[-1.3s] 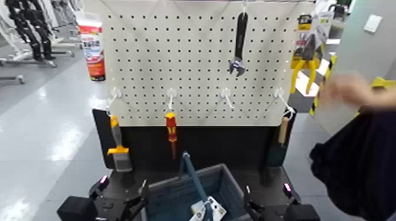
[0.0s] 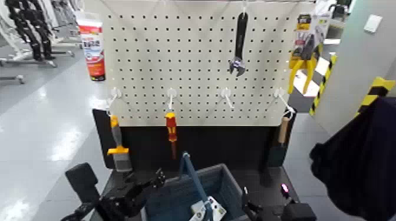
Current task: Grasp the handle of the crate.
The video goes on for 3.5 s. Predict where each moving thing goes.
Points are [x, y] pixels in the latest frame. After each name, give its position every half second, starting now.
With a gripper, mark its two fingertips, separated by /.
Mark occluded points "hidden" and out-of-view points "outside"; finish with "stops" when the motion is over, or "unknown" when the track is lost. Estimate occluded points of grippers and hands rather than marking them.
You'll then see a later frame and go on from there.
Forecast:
left gripper: [159, 170]/[163, 180] [169, 168]/[172, 177] [180, 166]/[181, 175] [193, 166]/[192, 174] [201, 171]/[199, 177] [204, 175]/[201, 180] [205, 181]/[202, 185] [205, 186]/[202, 191]

